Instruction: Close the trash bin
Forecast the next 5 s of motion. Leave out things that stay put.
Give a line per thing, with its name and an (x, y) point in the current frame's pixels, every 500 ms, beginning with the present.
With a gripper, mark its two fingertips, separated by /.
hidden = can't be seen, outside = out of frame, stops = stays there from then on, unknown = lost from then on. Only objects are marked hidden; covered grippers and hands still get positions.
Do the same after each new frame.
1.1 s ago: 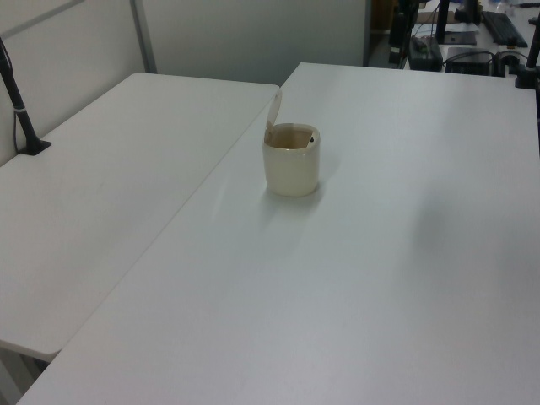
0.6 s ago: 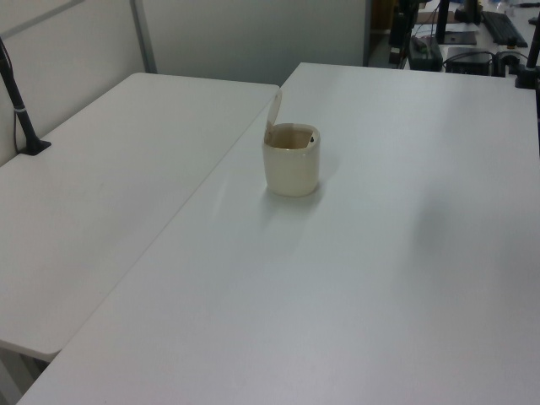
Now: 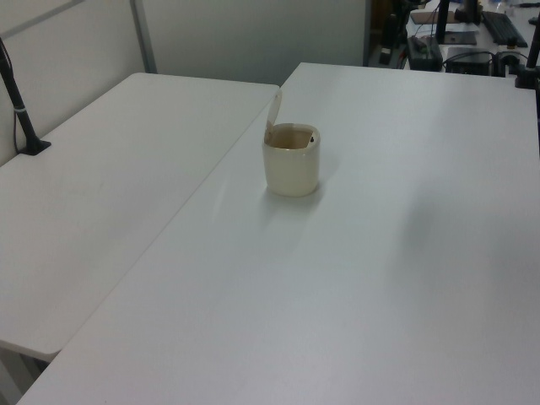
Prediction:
cream trash bin lid: (274, 112) (274, 112) (274, 112) (274, 112) (275, 113) (277, 114) (284, 123) (289, 133) stops
gripper: (392, 49)/(383, 64) (337, 48)/(318, 47) (284, 62)/(284, 62) (270, 93)/(269, 93) (270, 92)/(270, 92) (273, 96)/(273, 96) (297, 114)/(297, 114) (306, 127)/(306, 127) (308, 137)/(308, 137) (313, 106)/(311, 106) (391, 50)/(372, 55)

